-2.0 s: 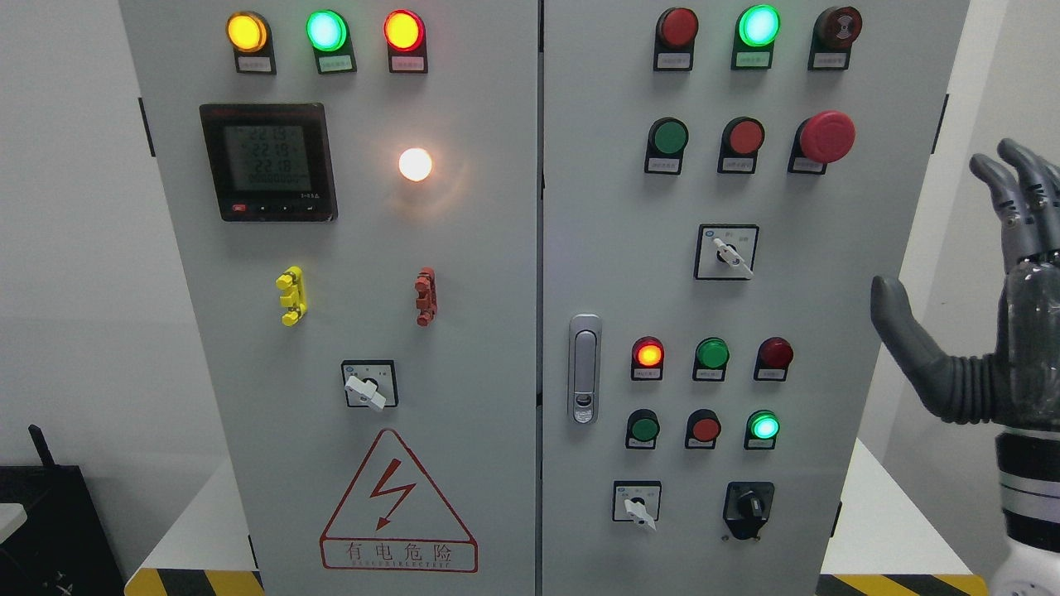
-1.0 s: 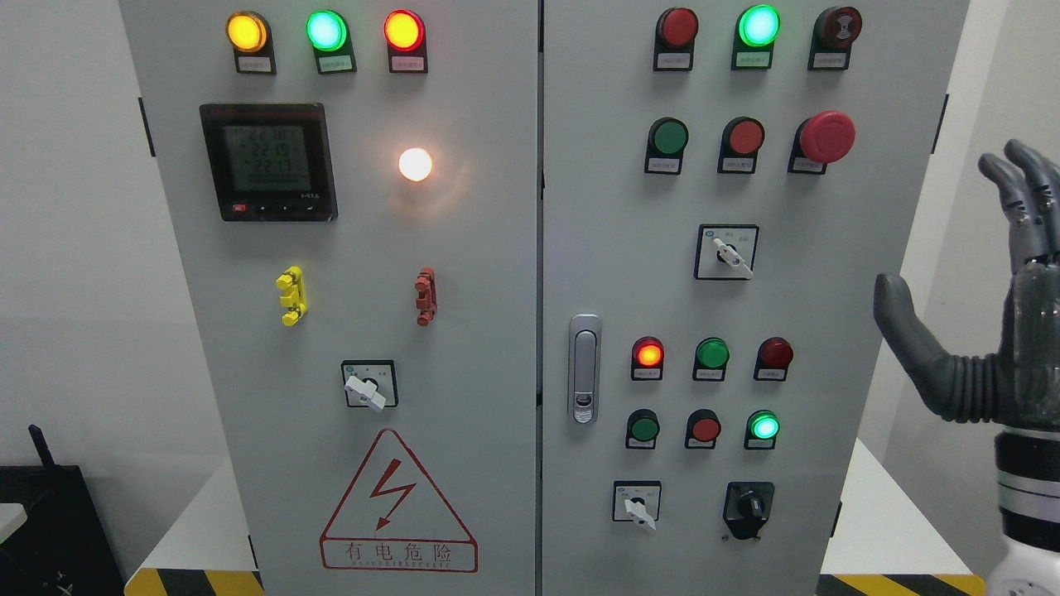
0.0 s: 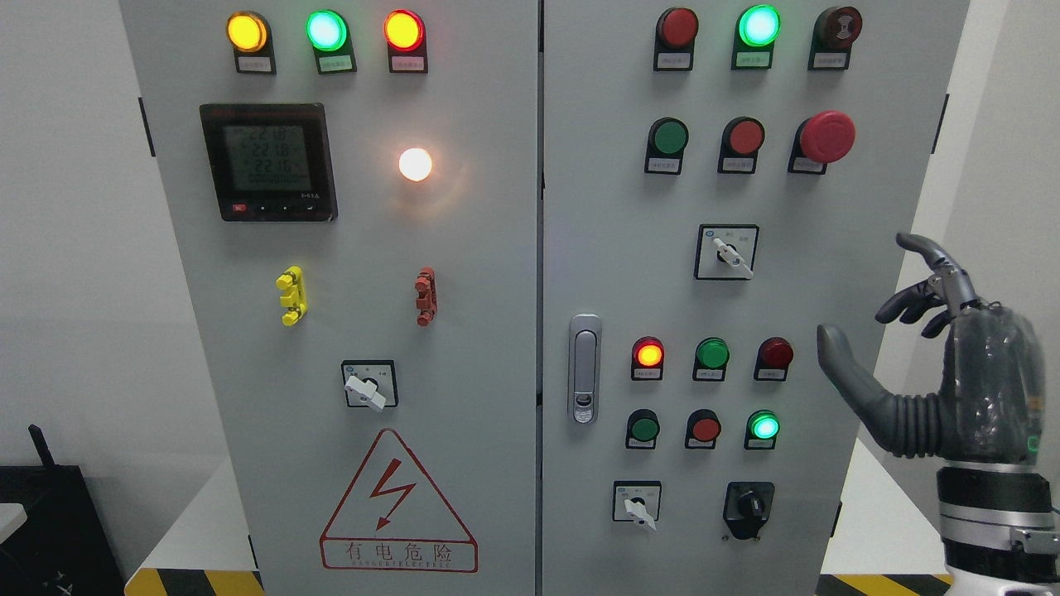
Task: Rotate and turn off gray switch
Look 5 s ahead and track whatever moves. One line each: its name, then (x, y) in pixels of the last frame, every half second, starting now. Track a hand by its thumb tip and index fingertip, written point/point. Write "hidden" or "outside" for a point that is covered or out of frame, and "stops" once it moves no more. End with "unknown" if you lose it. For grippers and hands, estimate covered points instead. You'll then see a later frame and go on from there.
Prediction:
gray five-fingered robot hand: (828, 328)/(898, 238) (795, 336)/(849, 276) (771, 326)/(819, 279) (757, 311)/(803, 273) (745, 296)/(790, 267) (739, 281)/(783, 262) (719, 275)/(767, 257) (714, 268)/(759, 260) stops

